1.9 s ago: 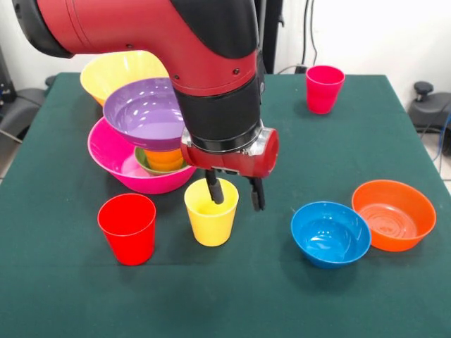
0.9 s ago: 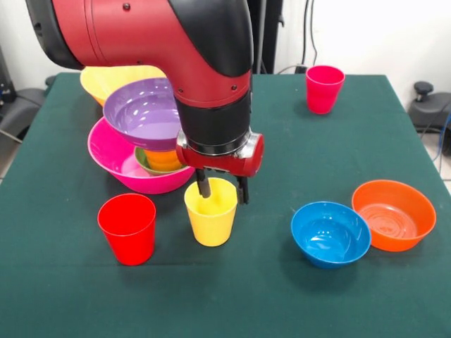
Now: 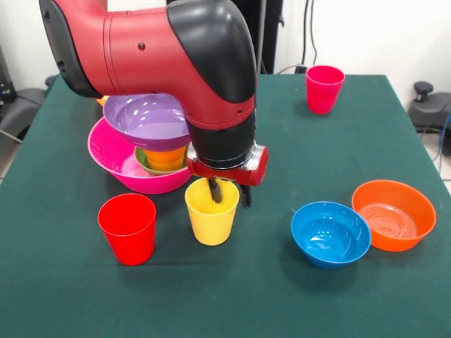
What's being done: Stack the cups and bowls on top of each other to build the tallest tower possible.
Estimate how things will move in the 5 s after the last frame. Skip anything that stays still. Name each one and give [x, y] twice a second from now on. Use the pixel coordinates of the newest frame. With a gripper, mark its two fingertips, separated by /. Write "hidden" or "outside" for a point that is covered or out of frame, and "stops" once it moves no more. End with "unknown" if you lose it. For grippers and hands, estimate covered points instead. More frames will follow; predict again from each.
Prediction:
yellow cup: [212, 211] [202, 206] [197, 193] [206, 157] [218, 109] [207, 50] [191, 29] [175, 25] [175, 41] [177, 63] [178, 70]
gripper: [244, 208]/[222, 203] [226, 206]/[226, 206] [222, 186]/[222, 186] [235, 151]/[235, 151] [248, 96]/[248, 96] [239, 43]/[239, 43] [218, 28]/[218, 28] [202, 25]/[202, 25] [201, 41]/[201, 41] [202, 62]/[202, 62] [202, 68]/[202, 68]

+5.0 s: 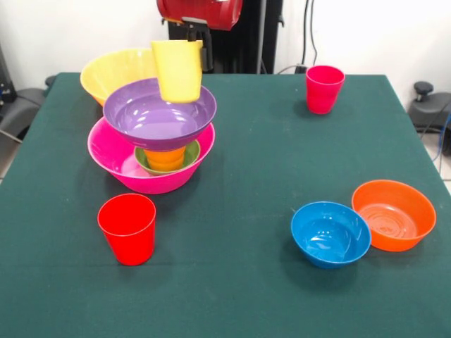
yellow cup: [178, 70] [172, 71] [169, 84] [174, 91] [173, 92] [173, 92] [173, 92] [171, 92] [173, 94] [176, 101] [178, 118]
purple bowl: [160, 114] [160, 114] [160, 114] [165, 109] [165, 110] [165, 110] [164, 110] [161, 110] [163, 111] [168, 114] [171, 122]
gripper: [202, 68]/[202, 68] [196, 68]/[196, 68] [192, 84]/[192, 84] [196, 96]/[196, 96] [194, 97]/[194, 97] [194, 97]/[194, 97] [194, 97]/[194, 97] [194, 97]/[194, 97] [193, 100]/[193, 100] [197, 109]/[197, 109] [199, 119]/[199, 119]

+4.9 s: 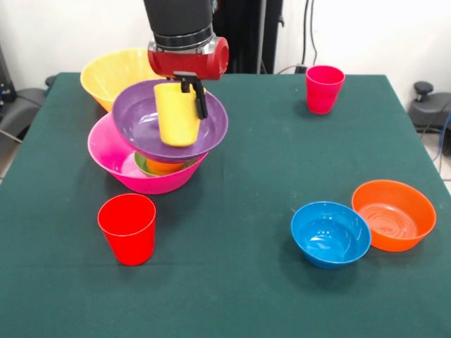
yellow cup: [178, 114] [178, 132] [178, 131] [181, 105] [183, 89] [192, 100] [195, 106] [195, 106] [182, 104] [178, 99] [181, 98]
purple bowl: [170, 121] [176, 125] [175, 123] [174, 119] [173, 119] [177, 118] [182, 115] [182, 115] [168, 110] [159, 114] [159, 114]
orange cup: [167, 150] [171, 151] [171, 151] [170, 149] [170, 149] [171, 148] [173, 147] [173, 147] [147, 152] [139, 154] [139, 154]
small green bowl: [167, 158] [167, 158] [167, 158] [167, 158] [167, 158] [167, 158] [167, 157] [167, 157] [151, 159] [144, 160] [144, 160]
gripper: [199, 117]/[199, 117] [202, 130]/[202, 130] [203, 125]/[203, 125] [205, 99]/[205, 99] [205, 85]/[205, 85] [212, 85]/[189, 83] [203, 86]/[179, 84] [202, 87]/[179, 84] [194, 86]/[194, 86] [196, 86]/[196, 86] [200, 86]/[200, 86]

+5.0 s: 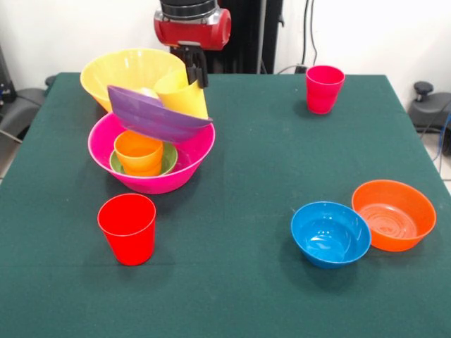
yellow cup: [181, 98] [164, 89] [135, 93] [123, 104] [128, 109] [124, 106] [97, 100] [77, 99] [81, 91] [100, 68] [123, 51]
purple bowl: [159, 114] [159, 115] [155, 116] [151, 117] [151, 118] [151, 118] [158, 115] [165, 114] stops
gripper: [200, 86]/[200, 86] [184, 76]/[184, 76] [144, 73]/[144, 73] [130, 94]/[130, 94] [137, 107]/[137, 107] [137, 104]/[137, 104] [104, 86]/[104, 86] [83, 84]/[83, 84] [88, 80]/[88, 80] [115, 48]/[115, 48] [140, 37]/[140, 37]

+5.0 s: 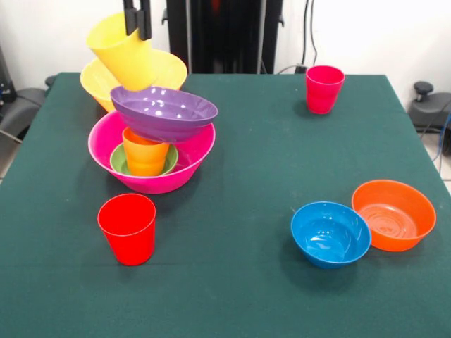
yellow cup: [123, 51] [140, 52] [154, 70] [165, 89] [160, 95] [122, 93] [85, 94] [84, 97] [86, 95] [112, 101] [153, 115]
purple bowl: [164, 114] [164, 114] [164, 114] [164, 114] [164, 114] [151, 113] [130, 112] [125, 112] [123, 112] [132, 111] [134, 111]
gripper: [140, 37]/[140, 37] [160, 40]/[160, 40] [169, 60]/[169, 60] [188, 90]/[188, 90] [176, 96]/[176, 96] [118, 87]/[118, 87] [86, 88]/[86, 88] [87, 92]/[87, 92] [92, 89]/[92, 89] [132, 90]/[132, 90] [179, 105]/[179, 105]

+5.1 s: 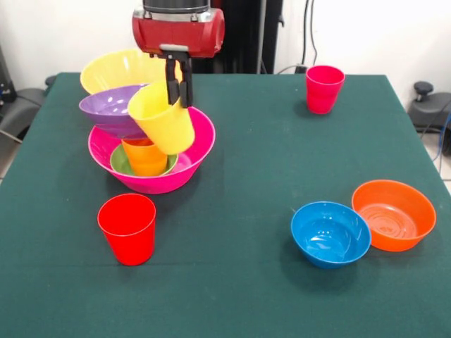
yellow cup: [161, 118] [156, 83] [136, 33] [123, 6] [146, 83] [163, 86] stops
purple bowl: [134, 111] [134, 111] [134, 111] [134, 111] [151, 111] stops
gripper: [181, 105]/[181, 105] [174, 74]/[174, 74] [147, 9]/[147, 9] outside outside outside [220, 31]/[192, 28] [333, 75]/[301, 73] [361, 94]/[327, 91] [322, 113]/[288, 108] [313, 115]/[280, 110]

